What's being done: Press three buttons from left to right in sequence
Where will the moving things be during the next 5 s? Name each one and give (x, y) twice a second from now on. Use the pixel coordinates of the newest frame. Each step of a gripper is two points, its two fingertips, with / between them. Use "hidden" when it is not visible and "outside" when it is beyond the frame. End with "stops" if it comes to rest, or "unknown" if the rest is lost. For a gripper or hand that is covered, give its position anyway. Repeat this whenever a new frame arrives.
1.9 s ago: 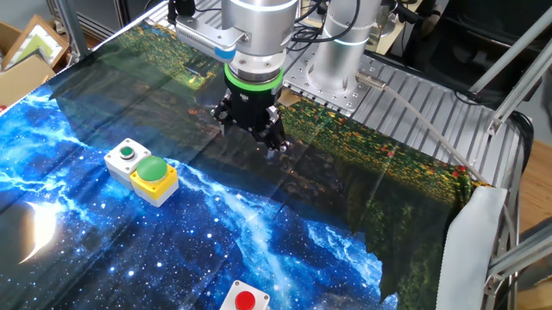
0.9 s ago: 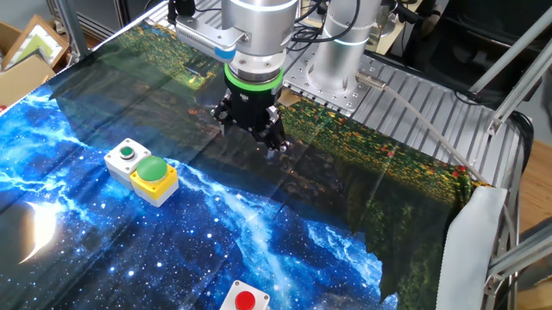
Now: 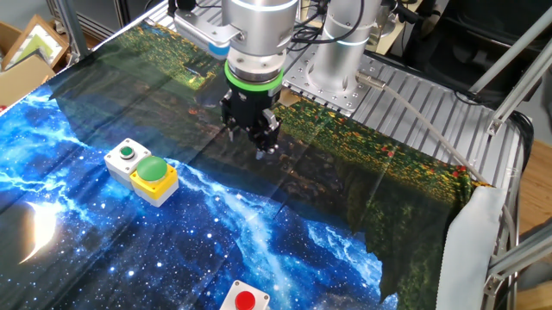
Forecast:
black two-finger gripper: (232, 142)/(259, 158) (241, 148)/(248, 153) (243, 150)/(247, 152) (243, 150)/(247, 152) (243, 149)/(247, 151) (243, 148)/(247, 150) (243, 148)/(247, 150) (218, 147)/(221, 149) (173, 144)/(177, 146) (125, 140)/(128, 142) (107, 139)/(110, 140)

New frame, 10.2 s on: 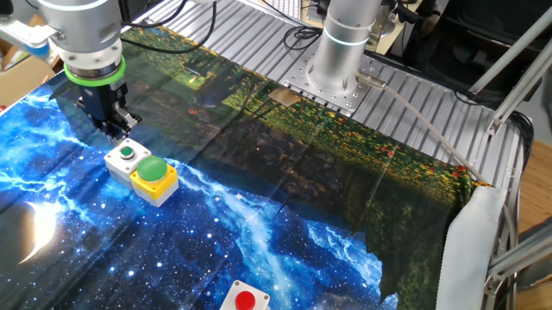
black two-finger gripper: (113, 145)/(116, 146) (114, 148)/(117, 149) (116, 150)/(120, 152) (118, 153)/(121, 154) (118, 156)/(121, 158) stops

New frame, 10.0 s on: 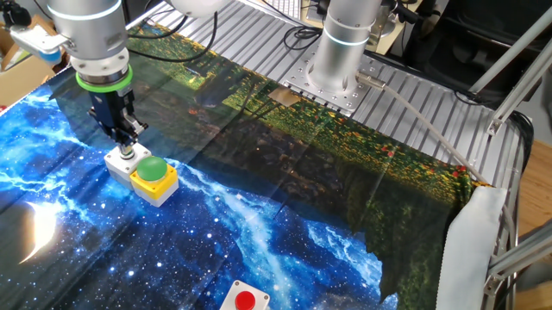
black two-finger gripper: (123, 152)/(127, 153) (124, 153)/(128, 155) (126, 152)/(129, 154) (124, 152)/(128, 154) (124, 152)/(128, 154) (124, 152)/(128, 154) (124, 150)/(128, 152) (125, 141)/(129, 142) (131, 148)/(135, 150) (140, 161)/(143, 162) (144, 167)/(147, 169)

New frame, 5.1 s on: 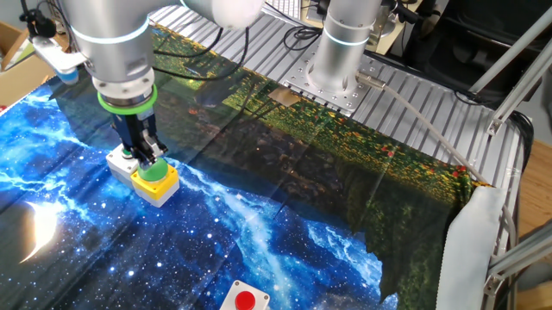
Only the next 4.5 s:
black two-finger gripper: (145, 169)/(148, 171) (145, 166)/(149, 168) (146, 163)/(149, 165) (148, 163)/(151, 165) (151, 164)/(154, 166) (153, 167)/(157, 169) stops

